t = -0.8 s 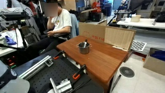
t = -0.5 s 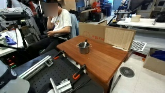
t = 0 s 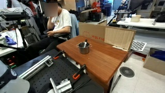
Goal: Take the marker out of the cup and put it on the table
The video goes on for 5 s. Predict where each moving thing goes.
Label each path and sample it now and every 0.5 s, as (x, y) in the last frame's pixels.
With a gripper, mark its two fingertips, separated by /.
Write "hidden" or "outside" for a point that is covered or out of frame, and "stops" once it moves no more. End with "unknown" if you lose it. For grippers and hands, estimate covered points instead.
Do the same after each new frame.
white marker with black cap: (85, 45) (85, 45) (85, 45) (85, 45) (85, 45) (85, 45) (85, 45) (85, 45) (84, 45) (81, 42) (78, 39)
gripper: (46, 22)/(43, 23) (52, 25)/(48, 27) (70, 27)/(63, 29) (82, 33)/(73, 33) (86, 38)/(76, 36) (89, 42)/(80, 40) (90, 44)/(81, 41) (88, 42)/(81, 41) (87, 42)/(84, 41) (86, 41)/(84, 40) (82, 34)/(80, 33)

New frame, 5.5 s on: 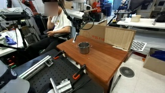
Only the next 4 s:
white marker with black cap: (76, 37) (76, 37) (77, 39) (78, 41) (78, 43) (78, 44) stops
gripper: (79, 32)/(77, 32) (78, 32)/(77, 32) (81, 36)/(79, 35) (82, 39)/(81, 38) (82, 42)/(81, 41) (82, 44)/(80, 42) (86, 43)/(80, 39) (86, 36)/(80, 33) (84, 32)/(78, 30)

